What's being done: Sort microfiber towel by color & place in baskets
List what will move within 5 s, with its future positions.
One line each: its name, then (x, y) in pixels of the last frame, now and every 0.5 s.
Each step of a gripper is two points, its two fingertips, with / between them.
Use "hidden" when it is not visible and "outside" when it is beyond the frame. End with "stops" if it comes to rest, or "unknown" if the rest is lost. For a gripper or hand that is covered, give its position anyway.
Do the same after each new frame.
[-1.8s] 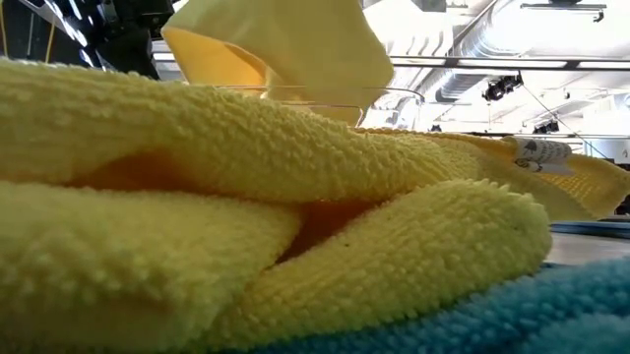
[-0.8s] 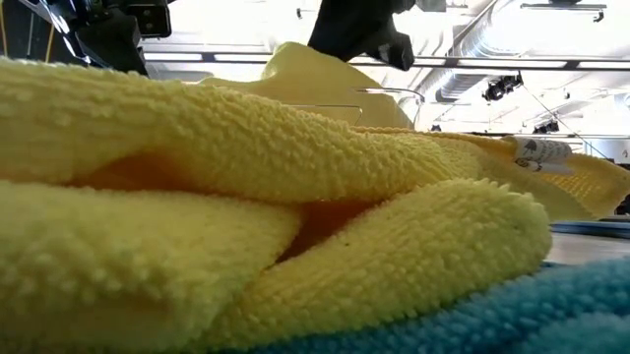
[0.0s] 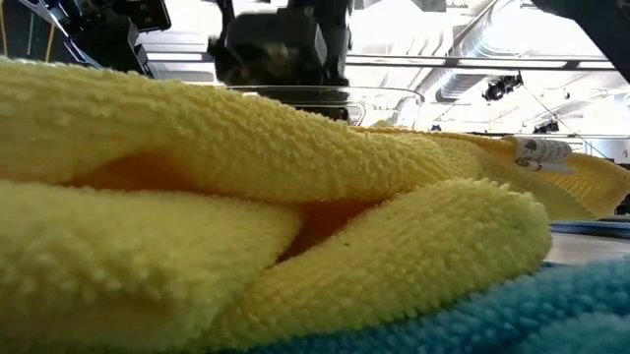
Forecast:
robot's left gripper: (152, 94)/(152, 94) (152, 94)/(152, 94) (153, 94)/(153, 94) (151, 91)/(151, 91) (175, 50)/(175, 50) (177, 8)/(177, 8) (188, 17)/(180, 9) (182, 213)/(148, 215) (194, 51)/(194, 51) (93, 68)/(92, 67) (105, 166)/(77, 152)
robot's right gripper: (293, 186)/(293, 186) (271, 206)/(278, 209) (262, 89)/(280, 107) (337, 70)/(337, 70) (444, 61)/(444, 61) (498, 96)/(498, 96) (525, 118)/(525, 118) (525, 119)/(525, 119) (521, 119)/(521, 119) stops

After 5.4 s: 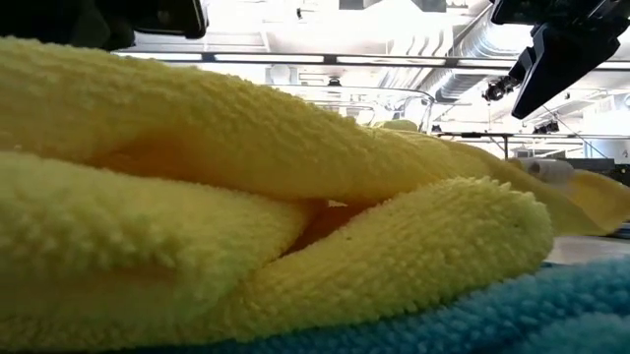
yellow microfiber towel: (343, 173) hidden (343, 173) (343, 173) (343, 173) (340, 179) (357, 180) (370, 180) stops
yellow towel with white tag: (254, 196) (207, 133) (281, 8) (307, 54) (317, 110) (310, 165) (327, 151) (340, 139) stops
teal microfiber towel: (394, 320) (364, 305) (266, 216) (251, 236) stops
clear glass container: (314, 157) hidden (314, 157) (314, 157) (314, 157) (315, 159) (335, 159) (350, 159) stops
robot's left gripper: (118, 192)/(97, 182) outside outside outside (303, 73)/(303, 73) (328, 193)/(329, 193) (355, 200)/(364, 201) (356, 96)/(366, 89) (337, 68)/(342, 62) (345, 58)/(346, 57) (351, 75)/(354, 67)
robot's right gripper: (517, 116)/(517, 116) (513, 116)/(513, 116) (513, 115)/(513, 115) (509, 115)/(509, 115) (505, 113)/(505, 113) (505, 113)/(505, 113) (513, 114)/(513, 114) (504, 109)/(504, 109) (498, 106)/(498, 106) (495, 106)/(495, 106) (492, 106)/(492, 106)

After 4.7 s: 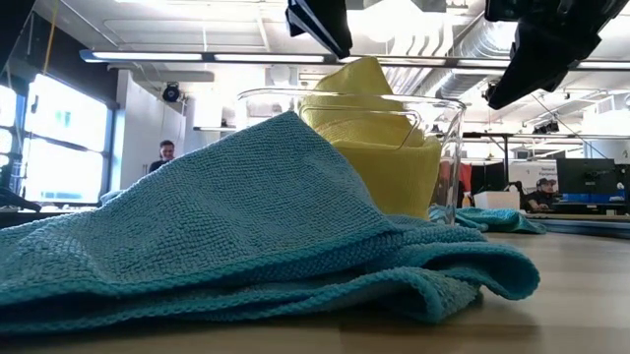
yellow microfiber towel: (370, 180) (370, 180) (370, 180) (370, 180) (370, 180) (370, 180) (370, 180) (376, 181) (386, 183) (370, 182) (370, 182)
yellow towel with white tag: (340, 138) (338, 135) (345, 117) (358, 89) (361, 70) (321, 83) (315, 126) (324, 159) (330, 172) (319, 160) (319, 157)
clear glass container: (350, 159) (350, 159) (350, 159) (350, 159) (350, 159) (350, 159) (350, 159) (357, 160) (369, 160) (350, 162) (350, 162)
robot's left gripper: (346, 56)/(347, 51) (351, 93)/(353, 86) outside outside outside outside (352, 75)/(352, 75) (355, 184)/(355, 184) (375, 210)/(381, 210) (354, 147)/(361, 142) (348, 54)/(353, 37)
robot's right gripper: (492, 106)/(492, 106) (493, 106)/(493, 106) (493, 107)/(493, 107) (491, 106)/(491, 106) (488, 105)/(488, 105) (486, 105)/(486, 105) (479, 102)/(479, 102) (483, 104)/(483, 104) (487, 104)/(487, 104) (486, 104)/(486, 104) (472, 106)/(472, 106)

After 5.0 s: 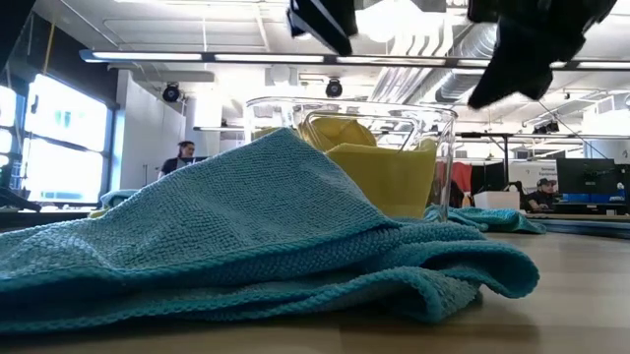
clear glass container: (350, 162) (340, 162) stops
teal microfiber towel: hidden hidden hidden hidden hidden hidden hidden (113, 43) (237, 71) hidden hidden
robot's left gripper: (348, 54)/(353, 37) (298, 48)/(299, 34) (223, 28)/(218, 19) (59, 55)/(58, 36) outside outside outside outside (264, 26)/(264, 26) (300, 109)/(300, 109) (315, 178)/(315, 178)
robot's right gripper: (472, 106)/(472, 106) (455, 123)/(455, 123) (490, 135)/(490, 135) (511, 146)/(511, 146) (490, 98)/(490, 98) (475, 93)/(475, 93) (549, 158)/(549, 158) (535, 140)/(535, 140) (485, 112)/(485, 112) (454, 125)/(454, 125) (448, 129)/(448, 129)

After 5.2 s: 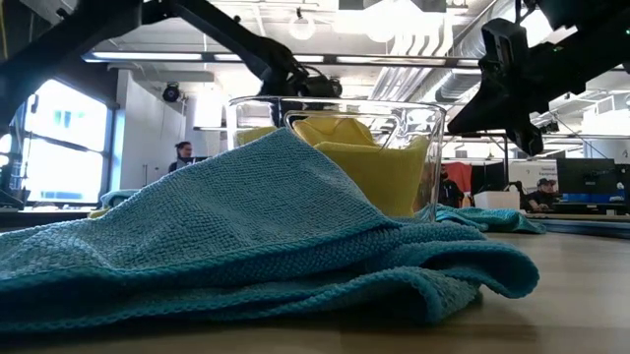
robot's left gripper: (313, 194)/(314, 193) (317, 187)/(320, 186) (310, 137)/(313, 135) (329, 122)/(331, 119) (317, 181)/(318, 181) (322, 203)/(322, 203) (312, 148)/(312, 148) (285, 89)/(285, 89) (193, 65)/(193, 65) (36, 43)/(36, 43) outside

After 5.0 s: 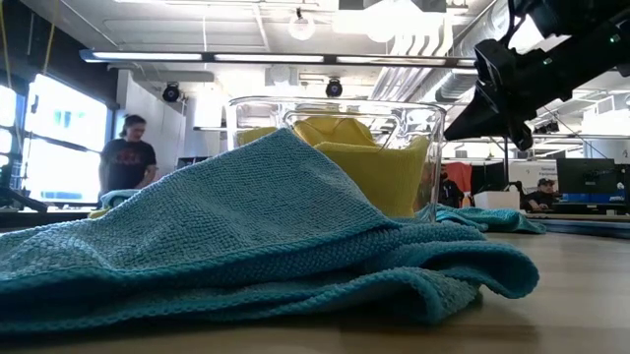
yellow microfiber towel: (358, 181) (358, 181) (358, 181) (358, 181) (358, 181) (358, 181) (358, 181) (358, 181) (359, 184) (360, 191) (360, 194)
yellow towel with white tag: (311, 156) (311, 156) (311, 156) (311, 156) (311, 156) (311, 156) (311, 157) (311, 159) (311, 164) (311, 172) (311, 174)
yellow microfiber towel: hidden hidden (39, 204) (157, 140) (352, 34) (480, 41) (333, 71) (333, 107) (356, 130) (354, 138) (354, 141)
robot's left gripper: outside outside outside (88, 4)/(88, 4) outside outside outside (345, 94)/(345, 94) (366, 137)/(366, 137) (359, 204)/(359, 204) (354, 204)/(363, 205)
robot's right gripper: (444, 136)/(444, 136) (454, 151)/(454, 151) (455, 153)/(455, 153) (475, 175)/(475, 175) (485, 183)/(485, 183) (487, 184)/(487, 184) stops

